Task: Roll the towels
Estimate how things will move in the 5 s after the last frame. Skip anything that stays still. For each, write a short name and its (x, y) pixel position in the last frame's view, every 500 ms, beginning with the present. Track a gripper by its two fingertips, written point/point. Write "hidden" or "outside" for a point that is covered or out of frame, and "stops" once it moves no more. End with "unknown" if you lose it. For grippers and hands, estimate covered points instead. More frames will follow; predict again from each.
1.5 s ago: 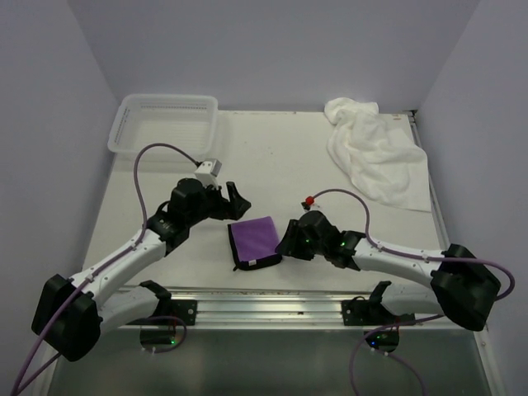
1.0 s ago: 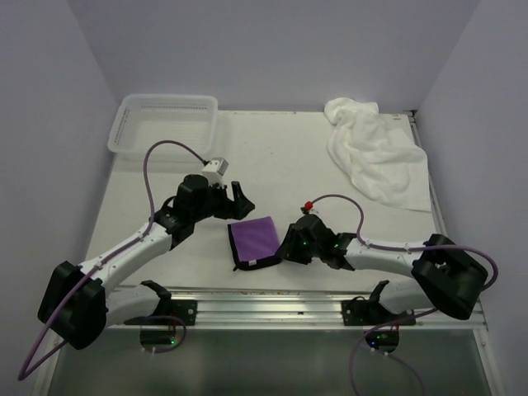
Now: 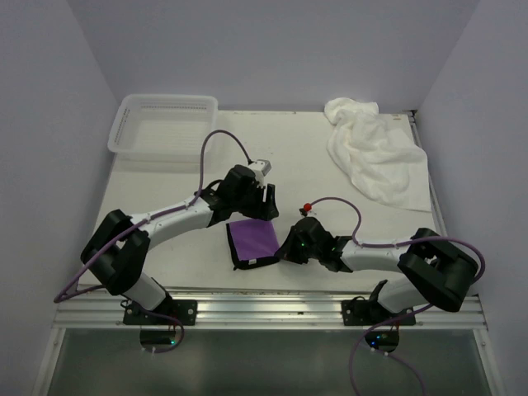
purple towel with black trim: (253, 243) (252, 243) (252, 243) (251, 242) (257, 239) (258, 236) (255, 227) (255, 223) stops
robot's left gripper: (262, 210)/(278, 214) (265, 216)/(279, 221) (262, 219)/(275, 221) (261, 218)/(270, 220) (268, 216)/(268, 216) (275, 209)/(276, 209) (271, 197)/(271, 197) (271, 197)/(272, 197) (267, 199)/(268, 199) (262, 200)/(262, 200) (260, 201)/(260, 201)
robot's right gripper: (276, 254)/(277, 255) (275, 254)/(276, 254) (274, 253)/(275, 253) (273, 252)/(274, 253) (280, 250)/(281, 250) (278, 250)/(279, 250) (275, 236)/(276, 235) (281, 236)/(282, 235) (278, 238)/(279, 237) (275, 238)/(275, 237) (273, 239)/(274, 238)

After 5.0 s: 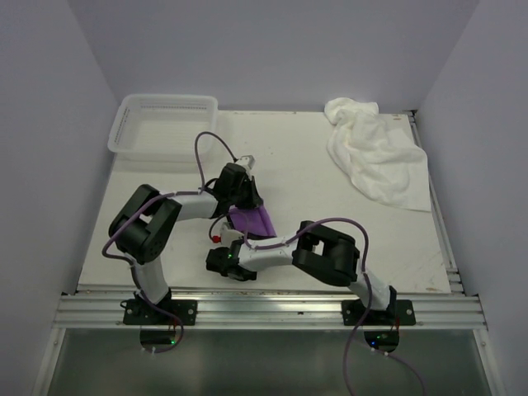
purple towel with black trim: (252, 224) (252, 225) (252, 225) (252, 226) (252, 227) (252, 228) (252, 228) (251, 235) (250, 245) stops
robot's left gripper: (260, 201)/(260, 201) (248, 194)/(254, 194) (252, 185)/(260, 186) (269, 201)/(274, 202) (265, 199)/(271, 200) (275, 205)/(279, 207) (269, 214)/(273, 215) (263, 218)/(266, 218) (258, 219)/(261, 219) stops
robot's right gripper: (273, 239)/(274, 238) (275, 243)/(275, 242) (275, 243)/(275, 243) (275, 244)/(275, 243) (275, 244)/(275, 243) (275, 244)/(275, 243) (275, 244)/(275, 243) (276, 245)/(276, 243) (270, 257)/(279, 245) (278, 236)/(288, 232) (274, 234)/(282, 234)

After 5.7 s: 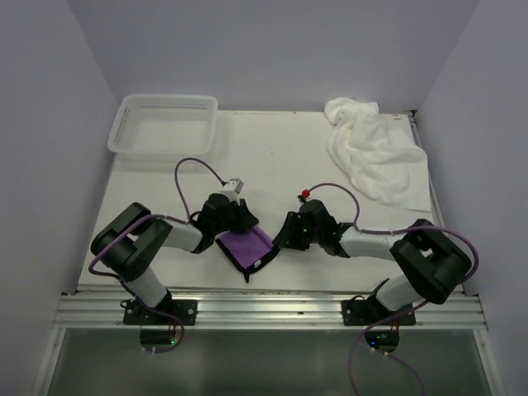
purple towel with black trim: (248, 249) (248, 249) (248, 249) (246, 249) (244, 250) (244, 252) (241, 256) (235, 259) stops
robot's left gripper: (255, 220)/(257, 220) (255, 220)/(257, 220) (255, 220)/(257, 220) (255, 220)/(257, 220) (255, 220)/(257, 220) (253, 221)/(255, 221) (253, 215)/(255, 215) (253, 213)/(258, 214) (242, 228)/(252, 229) (233, 247)/(245, 247) (235, 242)/(245, 242)
robot's right gripper: (273, 242)/(280, 244) (272, 238)/(280, 241) (273, 243)/(281, 246) (270, 248)/(276, 250) (269, 252)/(271, 252) (272, 252)/(274, 251) (269, 257)/(271, 256) (260, 260)/(262, 259) stops

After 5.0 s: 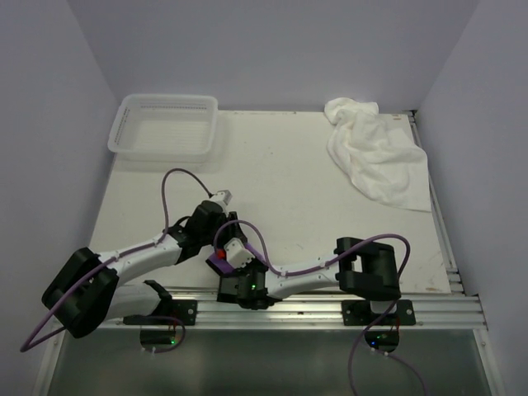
robot's left gripper: (236, 239)/(246, 239) (240, 231)/(250, 231) (241, 230)/(245, 230) (248, 225)/(249, 225) (247, 227)/(247, 227) stops
robot's right gripper: (262, 263)/(263, 262) (264, 258)/(266, 257) (264, 259)/(265, 258) (262, 259)/(266, 257) (258, 260)/(273, 254) (270, 245)/(282, 248) (262, 249)/(272, 255) (258, 249)/(267, 256) (257, 253)/(260, 256) (256, 256)/(257, 257) (257, 260)/(258, 260)

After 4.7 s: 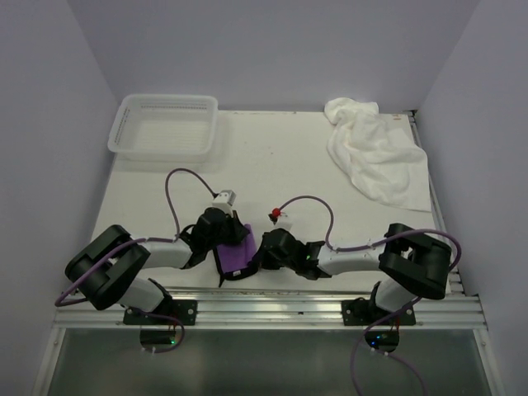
purple towel with black trim: (237, 252) (237, 255) (238, 258) (239, 260) (239, 263) (239, 264) (238, 265) (236, 266) (234, 261) (235, 260) (239, 259)
robot's left gripper: (247, 230)/(248, 230) (246, 229)/(248, 229) (245, 227)/(249, 228) (249, 217)/(257, 218) (247, 233)/(255, 234) (244, 244)/(252, 246) (240, 236)/(250, 238) (236, 228)/(246, 228) (232, 205)/(244, 206) (232, 190)/(244, 191) (222, 231)/(230, 231)
robot's right gripper: (254, 259)/(254, 259) (259, 258)/(259, 258) (259, 262)/(259, 262) (259, 263)/(259, 263) (261, 264)/(261, 264) (261, 265)/(261, 264) (258, 267)/(258, 267) (254, 271)/(254, 270) (254, 253)/(255, 253) (255, 250)/(255, 250) (257, 263)/(258, 263)

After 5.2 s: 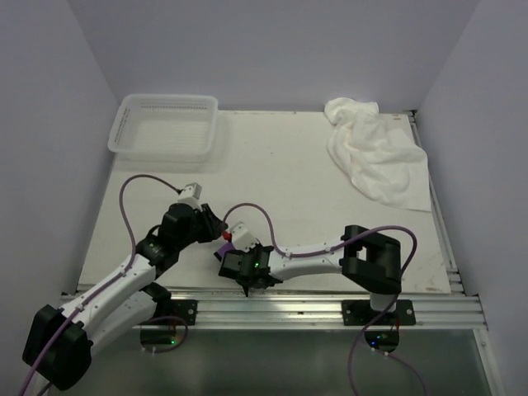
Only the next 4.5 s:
purple towel with black trim: (243, 258) (247, 254) (247, 254) (248, 252) (250, 250) (252, 248) (254, 250) (256, 251) stops
robot's left gripper: (221, 226)/(226, 225) (237, 245)/(237, 245) (239, 243)/(239, 243) (238, 239)/(238, 239) (237, 237)/(237, 237) (232, 217)/(233, 217) (272, 229)/(273, 230) (274, 243)/(276, 244) (274, 239)/(275, 239) (274, 233)/(274, 233)
robot's right gripper: (264, 258)/(264, 258) (264, 254)/(265, 254) (268, 255)/(268, 255) (268, 260)/(268, 260) (268, 262)/(268, 262) (275, 260)/(275, 259) (275, 260)/(275, 259) (277, 260)/(277, 260) (279, 262)/(280, 257) (273, 266)/(283, 258)

